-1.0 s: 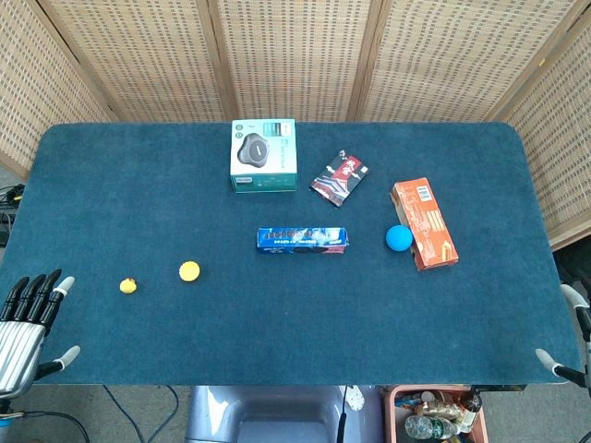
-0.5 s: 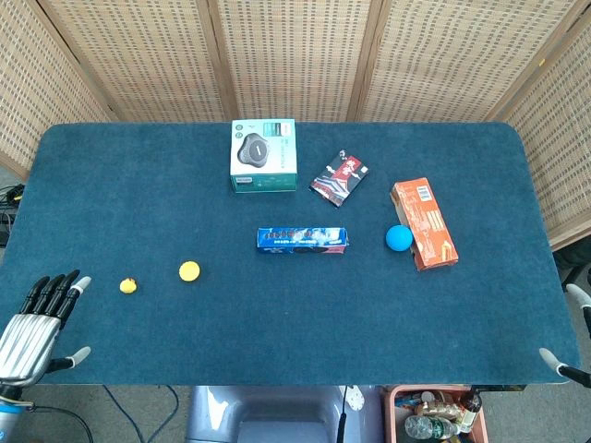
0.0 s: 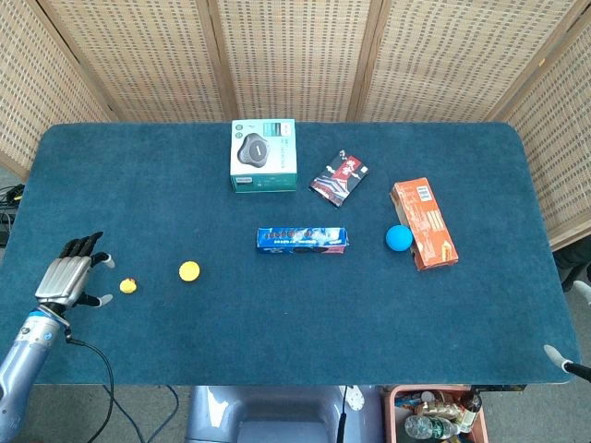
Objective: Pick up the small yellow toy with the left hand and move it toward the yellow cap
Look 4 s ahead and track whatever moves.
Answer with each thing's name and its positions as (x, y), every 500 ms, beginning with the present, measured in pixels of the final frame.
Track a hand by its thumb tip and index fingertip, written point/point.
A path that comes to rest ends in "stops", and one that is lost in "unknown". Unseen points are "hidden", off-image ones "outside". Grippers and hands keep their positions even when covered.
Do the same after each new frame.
small yellow toy duck: (128, 286) (128, 286) (128, 286) (128, 286) (139, 277) (168, 271) (183, 271) (187, 271) (188, 271)
left robot hand: (111, 296)/(113, 266) (121, 293)/(122, 269) (125, 295)/(126, 276) (127, 293)/(127, 279) (138, 284)/(138, 271) (166, 279)/(167, 265) (181, 279)/(182, 265) (183, 280)/(183, 257) (179, 286)/(178, 227)

